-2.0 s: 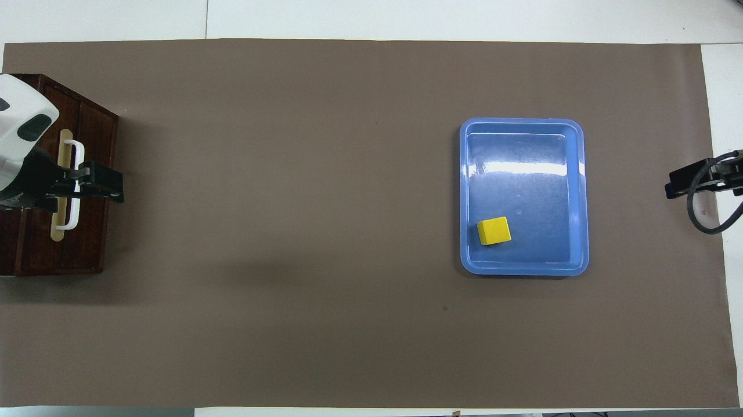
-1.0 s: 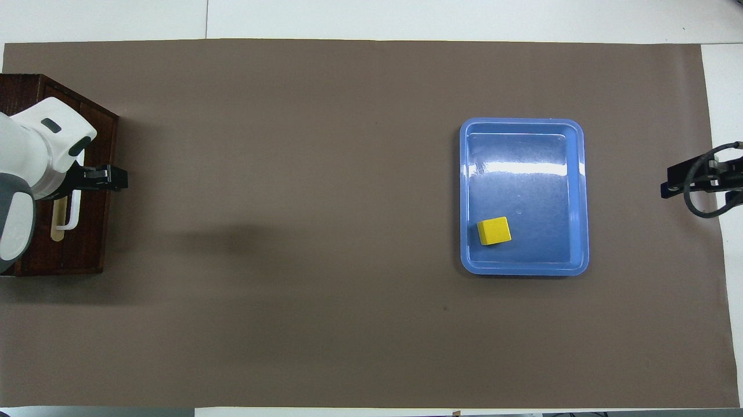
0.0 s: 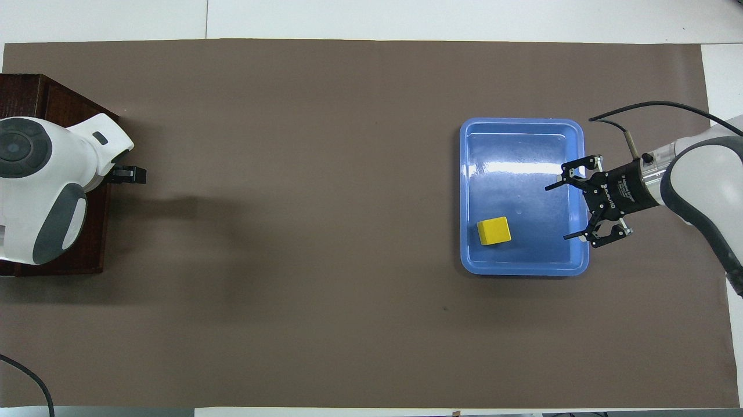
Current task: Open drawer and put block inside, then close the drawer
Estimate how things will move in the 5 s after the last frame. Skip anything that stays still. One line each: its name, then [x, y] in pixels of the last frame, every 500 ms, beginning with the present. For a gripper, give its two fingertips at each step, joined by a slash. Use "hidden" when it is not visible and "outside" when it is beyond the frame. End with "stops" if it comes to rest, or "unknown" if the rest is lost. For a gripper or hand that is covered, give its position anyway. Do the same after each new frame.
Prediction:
yellow block: [495, 231] [495, 231] [495, 231] [495, 231] [495, 231] [492, 226] [496, 206] [459, 162] [399, 166] [353, 172] [347, 176]
wooden drawer with white handle: [32, 182] [63, 181] [82, 182] stops
robot's left gripper: [132, 176]/[81, 173] [187, 180]/[138, 177] [187, 180]/[137, 178] [183, 160]/[127, 171] [245, 147]/[205, 187] [251, 148]/[222, 196] [236, 148]/[225, 202] [233, 150]/[233, 203] [250, 150]/[257, 200] [293, 145]/[307, 196] [321, 154]/[337, 205]
robot's right gripper: [564, 234]/[547, 190] [533, 236]/[517, 196] [516, 235]/[502, 194] [512, 236]/[497, 197] [507, 241]/[492, 202] [499, 238]/[490, 213] [501, 220]/[494, 196] [463, 175]/[457, 146] [379, 177]/[376, 146] [359, 188]/[357, 158] [353, 193]/[351, 162]

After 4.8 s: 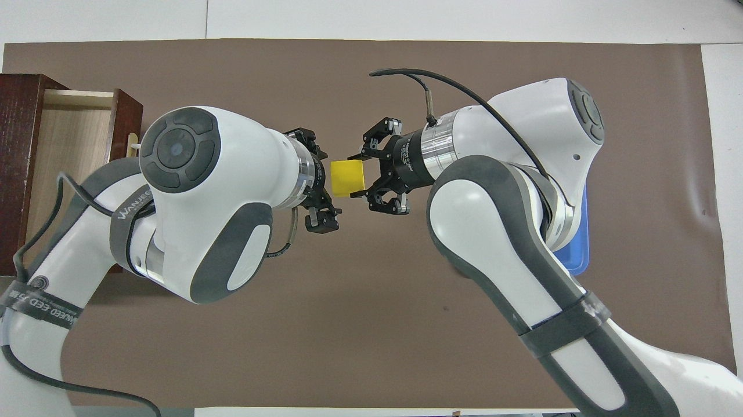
yellow block: [347, 177] [347, 175] [349, 178] [272, 178] [194, 178] [114, 179] [56, 185] [77, 189] [92, 187] hidden hidden
wooden drawer with white handle: [82, 182] [82, 182] [82, 182] [82, 182] [82, 182] [82, 182] [82, 182] [82, 182] [82, 182] [79, 182] [48, 182]
robot's left gripper: [320, 157]/[334, 208] [326, 155]/[342, 205] [335, 165]/[346, 203] [336, 167]/[344, 198] [302, 173]/[308, 203] [96, 164]/[98, 196] [31, 170]/[34, 201] [61, 176]/[63, 207] [92, 153]/[88, 205] [125, 168]/[113, 215] [59, 169]/[53, 217]
robot's right gripper: [355, 193]/[352, 162] [353, 192]/[351, 161] [355, 195]/[353, 164] [355, 197]/[353, 166] [363, 196]/[362, 143] [387, 186]/[385, 133] [555, 174]/[524, 128] [681, 183]/[620, 172] [741, 183]/[673, 191] [723, 191]/[660, 195] [723, 192]/[660, 195]

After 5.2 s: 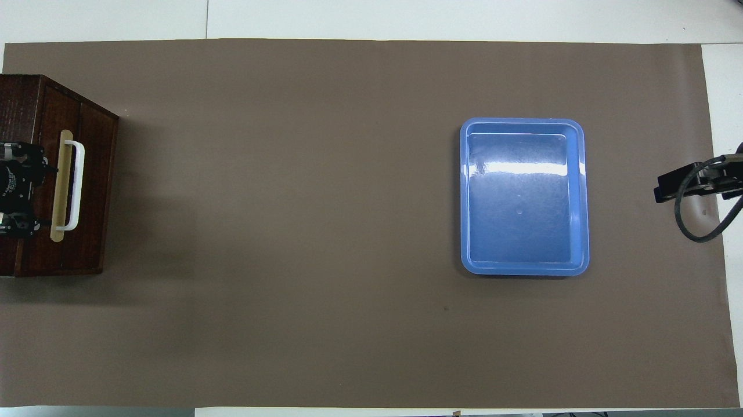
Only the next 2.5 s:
robot's left gripper: [49, 171]/[44, 219] [58, 170]/[44, 219] [99, 199]/[41, 225] [116, 206]/[51, 215] [125, 207]/[61, 215] [123, 206]/[58, 214]

